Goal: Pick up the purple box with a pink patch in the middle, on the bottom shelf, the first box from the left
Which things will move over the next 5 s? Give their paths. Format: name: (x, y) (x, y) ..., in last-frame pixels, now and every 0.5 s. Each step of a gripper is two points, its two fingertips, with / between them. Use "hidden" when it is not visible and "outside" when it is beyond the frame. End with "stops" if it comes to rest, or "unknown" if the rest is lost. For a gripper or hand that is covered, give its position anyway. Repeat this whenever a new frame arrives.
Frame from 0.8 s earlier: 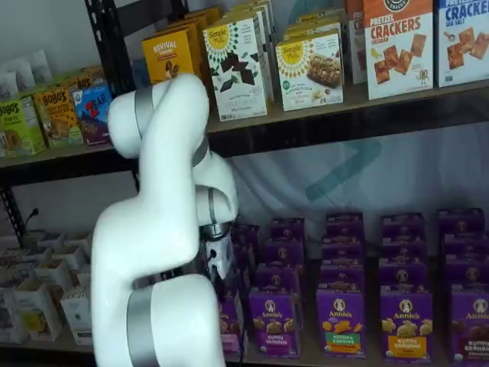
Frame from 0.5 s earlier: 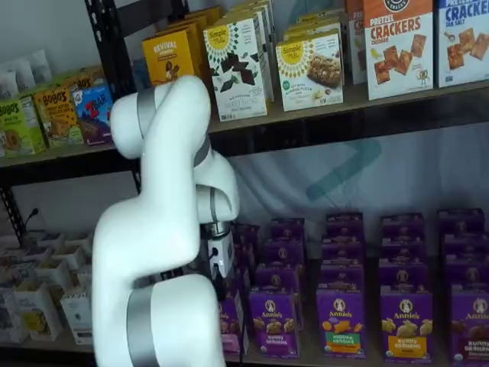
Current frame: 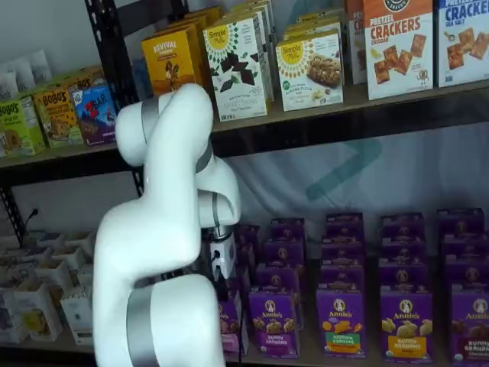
gripper: (224, 298)/(232, 276) (226, 301)/(234, 279) (228, 307)/(236, 285) (228, 313)/(235, 291) (229, 316)/(236, 294) (228, 317)/(235, 295) (228, 316)/(234, 299) (227, 316)/(233, 299) (227, 317)/(232, 302) (227, 316)/(231, 304) (228, 315)/(231, 306)

